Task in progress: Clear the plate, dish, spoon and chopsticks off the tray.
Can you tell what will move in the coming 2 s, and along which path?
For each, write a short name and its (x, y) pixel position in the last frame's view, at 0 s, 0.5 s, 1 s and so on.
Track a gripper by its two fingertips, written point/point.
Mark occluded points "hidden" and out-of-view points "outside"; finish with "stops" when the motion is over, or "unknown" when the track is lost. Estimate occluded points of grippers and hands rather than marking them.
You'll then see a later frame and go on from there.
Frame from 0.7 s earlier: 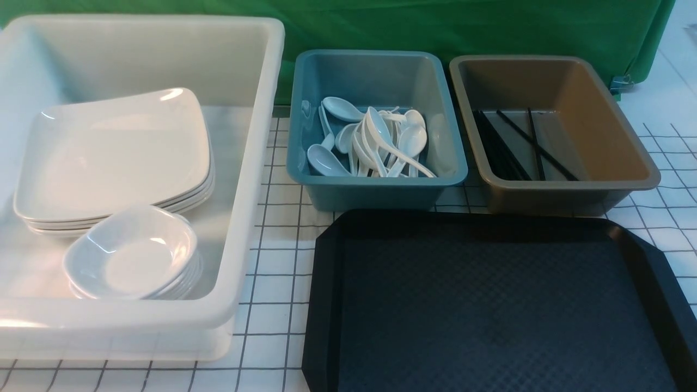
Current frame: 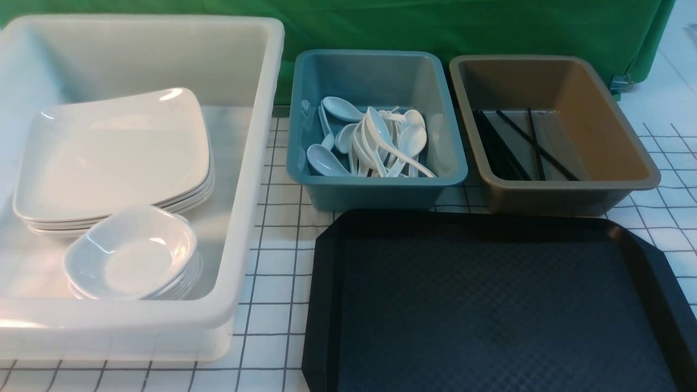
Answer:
robot's left gripper: outside outside (13, 345)/(13, 345) stops

